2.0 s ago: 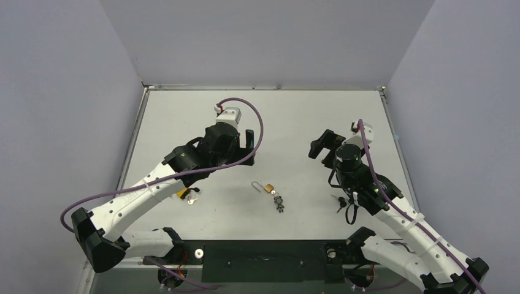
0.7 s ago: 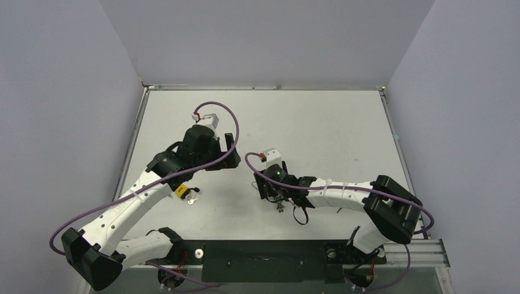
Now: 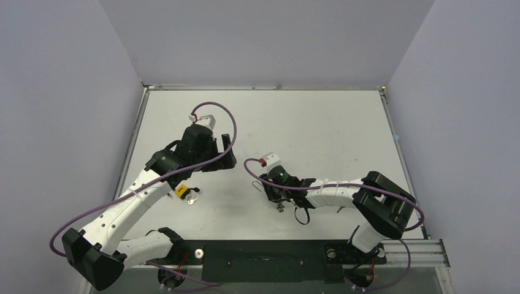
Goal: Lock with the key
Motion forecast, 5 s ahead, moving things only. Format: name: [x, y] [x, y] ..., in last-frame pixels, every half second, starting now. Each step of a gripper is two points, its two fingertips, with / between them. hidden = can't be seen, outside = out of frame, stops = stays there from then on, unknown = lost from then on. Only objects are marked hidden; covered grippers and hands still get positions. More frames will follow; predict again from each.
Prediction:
brass long-shackle padlock: [263, 188] [264, 186] [268, 168] [267, 162] [266, 160] [267, 162] [268, 163] [269, 163] [266, 140] [268, 127] [269, 126]
small key with grey figurine keychain: [278, 202] [281, 201] [284, 188] [280, 178] [272, 169] [274, 173] [275, 175] [274, 175] [273, 153] [274, 142] [280, 144]
robot's left gripper: [212, 163]/[235, 160] [218, 167]/[240, 164] [237, 162]/[253, 164] [245, 139]/[255, 154] [254, 151]/[258, 166] [261, 161]/[263, 170] [264, 160]/[265, 165] [264, 157]/[264, 157] [259, 125]/[259, 125] [261, 121]/[261, 121] [261, 120]/[261, 120]
robot's right gripper: [268, 189]/[273, 186] [268, 188]/[273, 185] [274, 174]/[279, 172] [273, 164]/[276, 161] [274, 166]/[277, 162] [275, 168]/[278, 164] [276, 169]/[279, 165] [272, 172]/[284, 159] [275, 149]/[289, 135] [276, 137]/[284, 120] [272, 136]/[274, 127]

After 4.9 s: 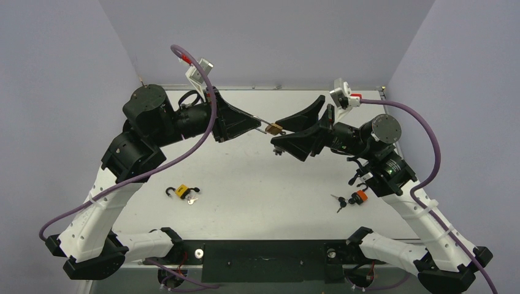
brass long-shackle padlock: [269, 126] [270, 127] [270, 128] [270, 132] [274, 137] [271, 148] stops
small key with grey figurine keychain: [279, 144] [281, 146] [287, 152] [284, 151] [293, 156] [291, 166] [289, 171] [289, 173] [290, 174] [292, 176] [291, 172]
robot's left gripper: [261, 120]/[261, 120] [262, 121]/[262, 121] [262, 122]/[262, 122] [261, 125]/[261, 125] [251, 132]/[253, 135] [254, 137]/[256, 141] [256, 142]/[257, 147] [257, 144]/[258, 146] [258, 146]/[258, 146] [262, 148]/[262, 148] [264, 146]/[264, 146]
robot's right gripper: [272, 137]/[275, 125] [271, 135]/[272, 129] [270, 136]/[271, 131] [273, 137]/[273, 136] [283, 144]/[283, 142] [276, 157]/[276, 156] stops

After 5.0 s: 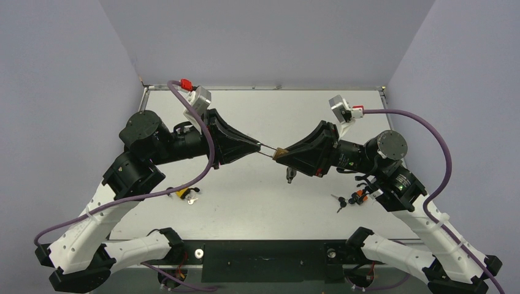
brass long-shackle padlock: [272, 151] [271, 149] [268, 151] [270, 146] [271, 142] [267, 136] [268, 121] [272, 140] [272, 148] [271, 153] [271, 153]
small key with grey figurine keychain: [291, 171] [289, 170] [280, 165] [282, 162] [282, 162] [283, 158] [294, 155] [297, 146] [288, 147] [279, 150] [272, 151]
robot's left gripper: [264, 146]/[264, 146] [263, 141]/[263, 141] [259, 141]/[259, 141] [262, 132]/[262, 132] [264, 133]/[264, 133] [259, 125]/[259, 125] [260, 111]/[260, 111] [269, 133]/[269, 133] [267, 144]/[267, 144] [260, 149]/[264, 147] [241, 145]/[248, 141]
robot's right gripper: [275, 156]/[275, 155] [273, 153]/[273, 151] [281, 155]/[287, 140] [278, 161]/[282, 148] [279, 154]/[281, 149] [282, 152]/[282, 152] [292, 148]/[292, 148] [296, 136]/[296, 136] [287, 137]/[287, 137] [275, 140]/[275, 140] [267, 143]/[271, 143]

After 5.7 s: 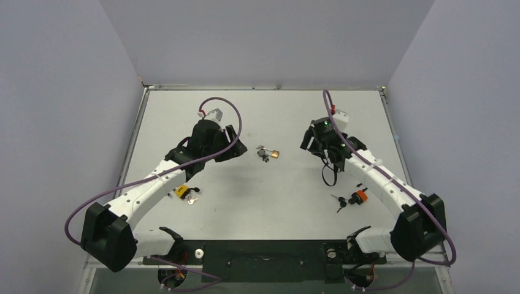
orange and black padlock: [358, 197] [358, 197] [358, 195] [355, 191] [327, 170] [290, 154] [281, 143] [276, 141] [275, 141] stops
bunch of black-headed keys: [341, 202] [341, 202] [341, 202] [339, 201] [317, 187] [280, 172] [273, 159] [269, 156] [267, 157] [264, 159] [261, 158]
robot's left gripper: [234, 152]/[245, 149] [240, 158]/[250, 155] [240, 157]/[250, 155] [240, 157]/[250, 155] [248, 156]/[256, 154] [266, 156]/[275, 157] [266, 152]/[275, 154] [266, 148]/[276, 150] [266, 145]/[275, 147] [266, 142]/[273, 144] [268, 142]/[270, 142]
robot's right gripper: [307, 145]/[323, 152] [352, 178]/[363, 194] [354, 186]/[365, 201] [355, 189]/[360, 195] [324, 165]/[329, 171] [287, 147]/[290, 153] [279, 140]/[280, 146] [275, 138]/[277, 145] [273, 138]/[275, 145] [271, 139]/[272, 146] [268, 133]/[273, 146]

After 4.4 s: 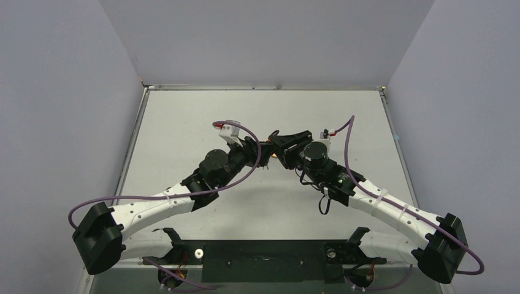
orange and black padlock: [273, 141] [272, 141] [264, 145] [254, 154] [257, 160] [257, 161] [256, 162] [255, 163] [251, 164] [249, 162] [249, 158]
bunch of black-headed keys: [265, 159] [262, 158] [262, 160] hidden [231, 175] [230, 175] [234, 173] [232, 172] [227, 176] [226, 174] [227, 169]
robot's left gripper: [265, 143]/[273, 144] [269, 142]/[271, 142] [248, 134]/[251, 134] [248, 152]/[249, 154] [249, 158]/[249, 160] [249, 158]/[249, 159] [249, 158]/[249, 159] [249, 159]/[249, 161] [246, 161]/[246, 163] [245, 157]/[245, 159] [247, 152]/[247, 154]
robot's right gripper: [272, 139]/[273, 146] [270, 138]/[272, 145] [283, 117]/[293, 128] [278, 141]/[285, 133] [276, 162]/[278, 151] [272, 159]/[275, 149] [268, 157]/[269, 153] [269, 157]/[269, 157] [260, 160]/[260, 160] [255, 156]/[255, 156] [253, 153]/[253, 152]

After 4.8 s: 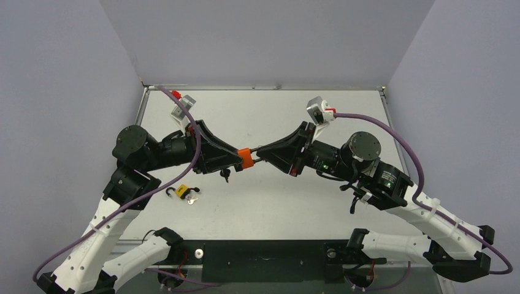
orange and black padlock: [249, 158] [250, 158] [252, 158] [253, 158] [265, 167] [270, 179] [271, 184] [271, 184] [271, 181] [280, 181] [310, 168]
bunch of black-headed keys: [226, 171] [228, 165] [231, 158] [233, 153] [248, 156] [253, 169] [254, 175] [254, 177] [253, 174] [249, 163] [273, 159]
robot's left gripper: [246, 154]/[246, 156] [248, 148]/[248, 150] [253, 140]/[253, 142] [255, 139]/[256, 140] [257, 147]/[258, 150] [255, 158]/[255, 162] [257, 163]/[257, 167] [258, 167]/[258, 169] [258, 169]/[258, 169] [248, 152]/[248, 152] [267, 145]/[267, 145]
robot's right gripper: [254, 153]/[254, 153] [254, 150]/[254, 150] [251, 163]/[256, 157] [257, 159]/[257, 159] [265, 169]/[265, 168] [276, 183]/[276, 183] [277, 187]/[277, 187] [276, 187]/[276, 187] [278, 187]/[278, 187] [286, 183]/[286, 183] [307, 166]/[307, 166]

